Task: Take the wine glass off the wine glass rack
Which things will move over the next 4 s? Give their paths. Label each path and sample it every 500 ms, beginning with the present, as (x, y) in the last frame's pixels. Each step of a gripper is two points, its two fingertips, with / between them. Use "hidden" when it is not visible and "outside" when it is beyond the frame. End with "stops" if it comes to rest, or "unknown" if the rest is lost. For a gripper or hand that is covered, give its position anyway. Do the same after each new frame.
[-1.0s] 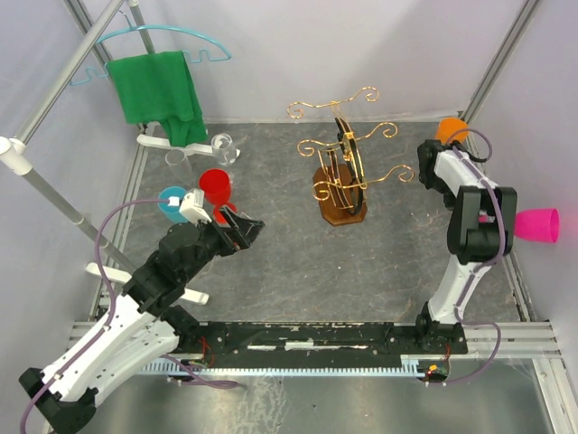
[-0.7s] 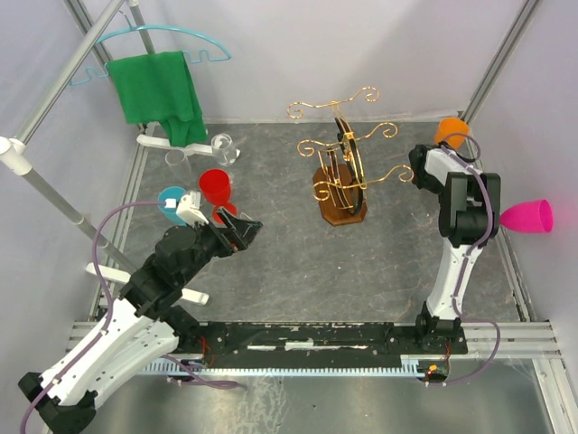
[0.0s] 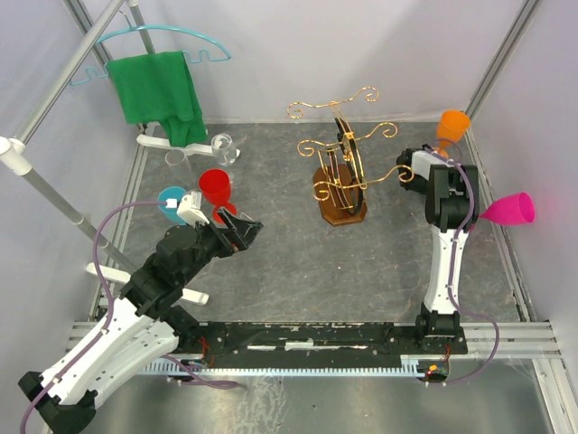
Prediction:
pink plastic wine glass: (502, 212) (494, 204) (490, 201) (480, 203) (471, 205) (468, 206) stops
robot's left gripper: (238, 230)/(260, 223) (239, 230)/(261, 223) (239, 231)/(261, 224) (239, 231)/(261, 224) (240, 233)/(262, 225) (239, 232)/(261, 225) (237, 234)/(259, 226) (238, 234)/(260, 226) (228, 210)/(254, 203)
robot's right gripper: (466, 210)/(466, 210) (459, 208)/(459, 208) (455, 212)/(455, 212) (446, 217)/(449, 216) (436, 220)/(443, 216) (417, 224)/(428, 220) (389, 217)/(401, 218) (393, 185)/(408, 187) (414, 137)/(445, 142)

